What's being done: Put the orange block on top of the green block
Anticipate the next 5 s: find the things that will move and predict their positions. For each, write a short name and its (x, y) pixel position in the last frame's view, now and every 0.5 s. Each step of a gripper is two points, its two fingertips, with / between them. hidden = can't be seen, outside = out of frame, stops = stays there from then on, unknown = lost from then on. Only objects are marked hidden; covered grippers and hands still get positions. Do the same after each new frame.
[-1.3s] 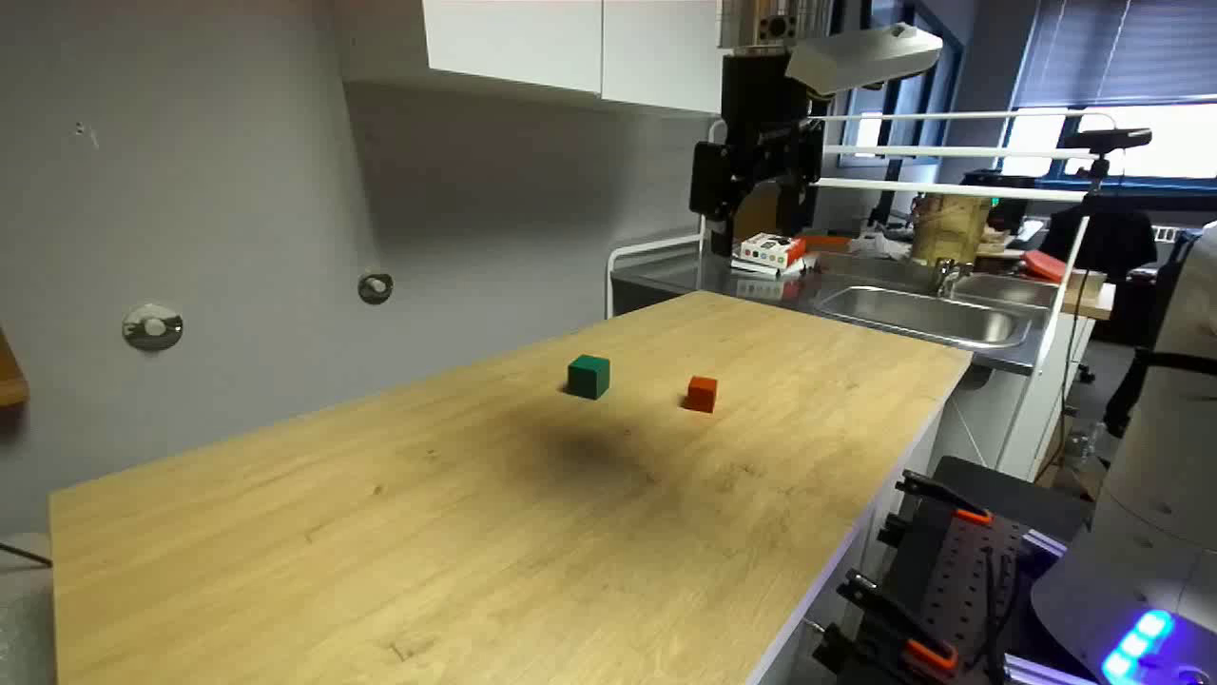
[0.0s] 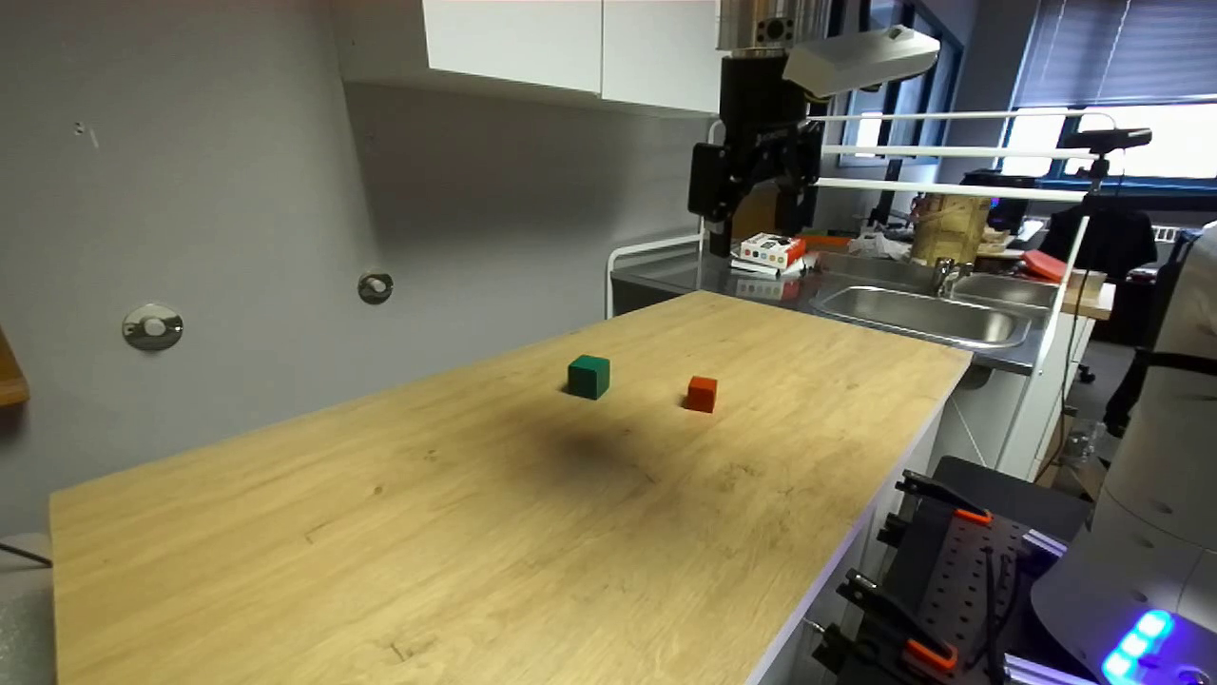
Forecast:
orange block: (702, 394) (702, 394) (702, 394) (702, 394) (702, 394) (702, 394) (700, 392) (685, 380) (663, 349) (641, 333) (620, 320)
gripper: (779, 228)/(722, 249) (759, 236)/(702, 251) (756, 270)/(699, 275) (758, 316)/(700, 317) (758, 361)/(700, 362) (741, 384)/(685, 388) (718, 397)/(683, 400) (695, 382)/(670, 383) (675, 352)/(649, 353) (649, 316)/(623, 317) (630, 319)/(605, 321)

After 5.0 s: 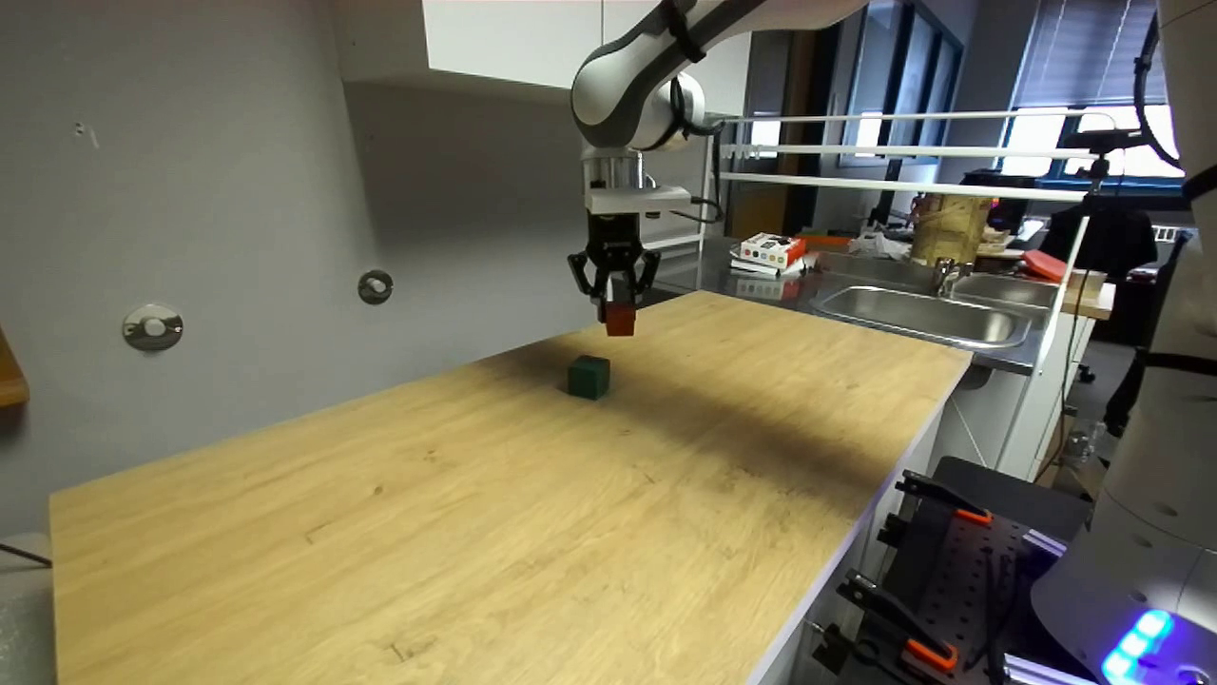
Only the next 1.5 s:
orange block: (620, 320) (607, 332) (595, 345) (590, 350)
gripper: (630, 319)/(605, 321) (613, 335)/(588, 339) (600, 342)/(576, 346) (598, 348)/(573, 354)

